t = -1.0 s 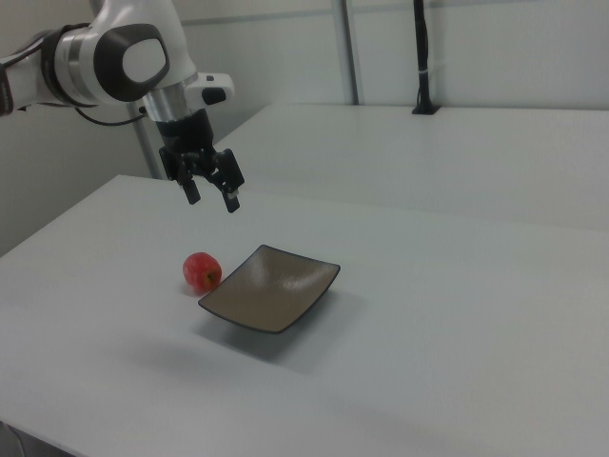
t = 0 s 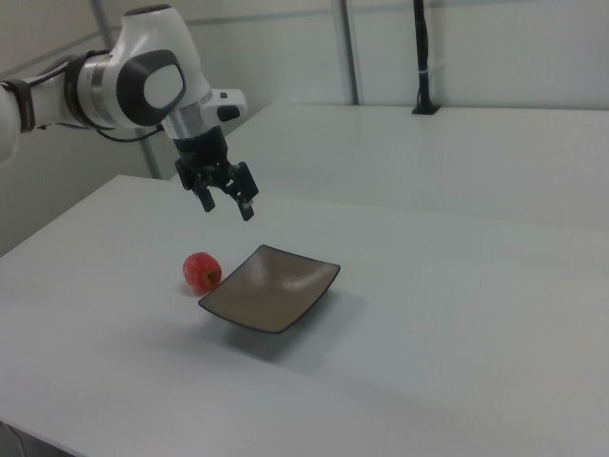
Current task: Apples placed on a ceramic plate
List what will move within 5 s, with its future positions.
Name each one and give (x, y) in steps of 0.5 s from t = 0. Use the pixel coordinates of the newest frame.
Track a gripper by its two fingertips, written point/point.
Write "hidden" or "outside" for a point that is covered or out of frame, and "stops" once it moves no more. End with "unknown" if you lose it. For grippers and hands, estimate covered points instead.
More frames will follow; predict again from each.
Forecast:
red apple: (202, 272) (202, 272) (202, 272) (202, 272) (202, 272) (205, 266) (208, 261) (228, 261) (249, 262) (265, 265) (268, 274)
gripper: (249, 218)/(213, 210) (235, 218)/(194, 220) (237, 238)/(199, 260) (230, 241)/(196, 265) (218, 245)/(185, 270) (220, 260)/(199, 278) (221, 256)/(200, 273) (240, 218)/(219, 236) (261, 228)/(237, 246) (283, 264)/(257, 280) (287, 258)/(249, 282)

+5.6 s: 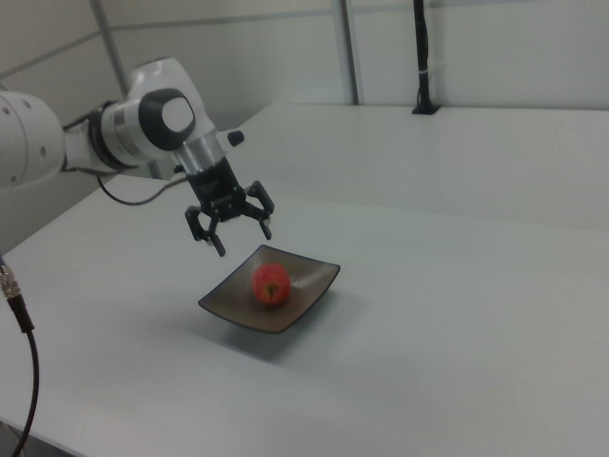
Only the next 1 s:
gripper: (270, 239)/(228, 255) (247, 210)/(210, 207) (243, 227)/(211, 214)

